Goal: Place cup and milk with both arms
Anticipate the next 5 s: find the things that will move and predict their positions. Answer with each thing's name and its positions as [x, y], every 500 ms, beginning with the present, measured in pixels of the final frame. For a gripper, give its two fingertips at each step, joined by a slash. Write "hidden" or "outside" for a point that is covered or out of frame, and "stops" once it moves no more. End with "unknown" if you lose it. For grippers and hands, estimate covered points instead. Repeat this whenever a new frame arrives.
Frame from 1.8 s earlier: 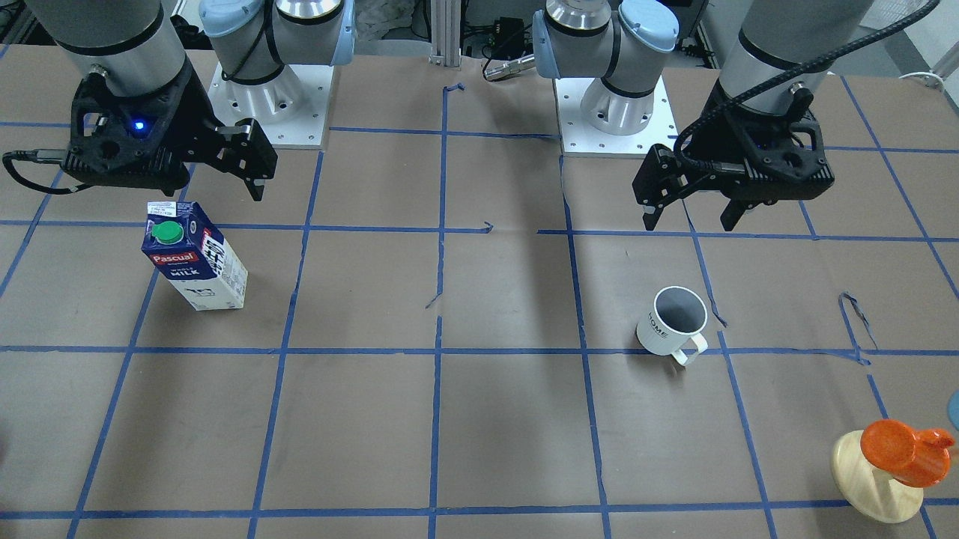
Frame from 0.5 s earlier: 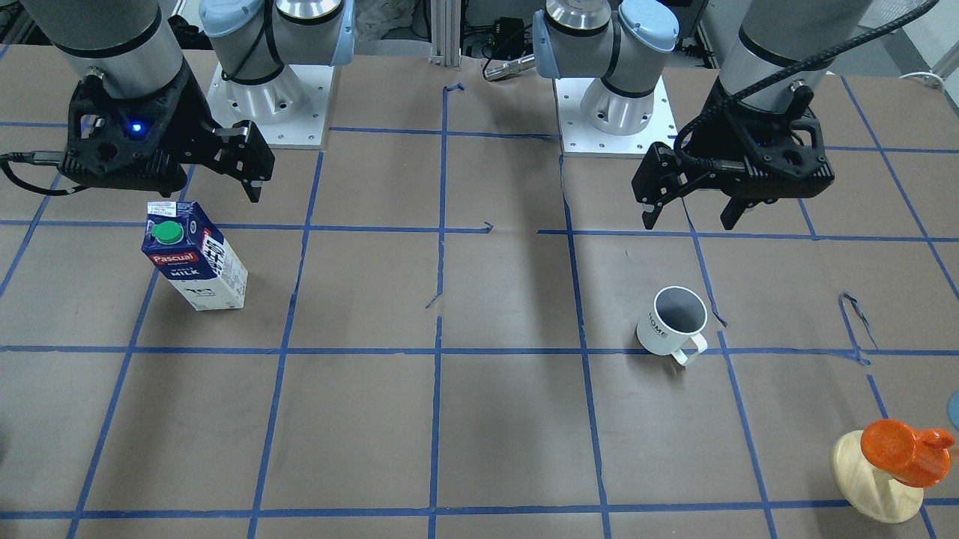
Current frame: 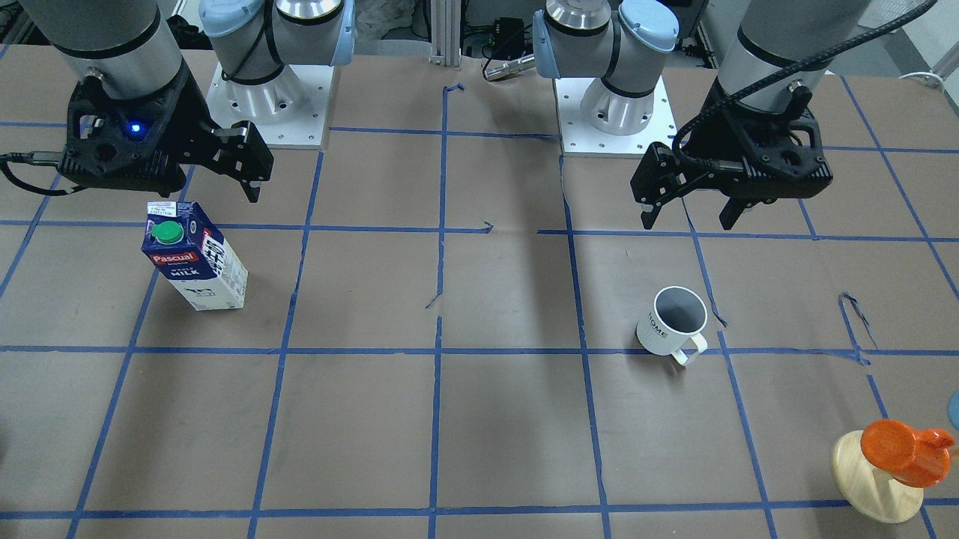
robot's left gripper: [720, 225]/[648, 225] [720, 225]/[649, 225] [720, 225]/[649, 225] [720, 225]/[649, 226] [731, 235]/[663, 233] [748, 273]/[684, 269] [754, 292]/[697, 290] [737, 304]/[684, 302] [719, 308]/[677, 307] [703, 314]/[692, 313] [704, 314]/[701, 314]
robot's right gripper: [252, 196]/[172, 191] [254, 195]/[174, 190] [254, 194]/[174, 190] [253, 195]/[173, 190] [233, 198]/[151, 200] [182, 214]/[106, 220] [193, 226]/[125, 231] [206, 227]/[144, 231] [201, 236]/[153, 239] [193, 238]/[153, 240] [184, 243]/[142, 244]

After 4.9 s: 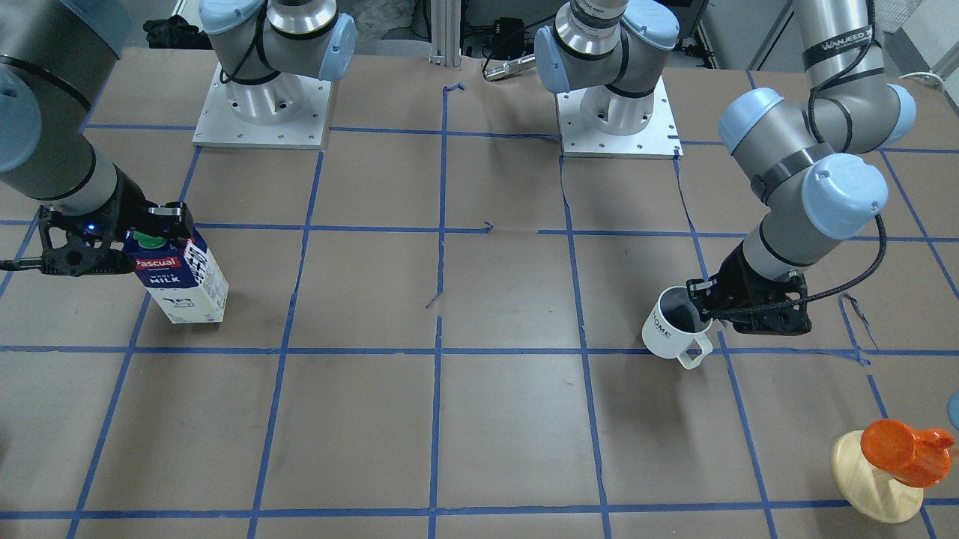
blue and white milk carton: [180, 273] [250, 270] [320, 268] [340, 272] [348, 278] [358, 282] [369, 284] [371, 291] stops
white mug: [677, 326] [585, 330] [493, 333] [464, 329] [449, 324] [439, 320] stops
robot's left gripper: [705, 315]/[702, 315] [640, 316]/[638, 316] [521, 321]/[518, 321] [479, 322]/[476, 322] [470, 312]/[467, 312] [516, 311]/[474, 311] [656, 304]/[597, 300] [691, 285]/[627, 280] [702, 271]/[635, 267] [731, 235]/[659, 233] [731, 236]/[659, 233]
robot's right gripper: [182, 241]/[141, 242] [234, 248]/[192, 248] [324, 237]/[284, 234] [360, 234]/[321, 232] [362, 238]/[323, 235] [365, 254]/[326, 251] [378, 256]/[339, 253] [383, 262]/[344, 259] [384, 267]/[349, 264] [388, 267]/[346, 263] [387, 263]/[323, 258]

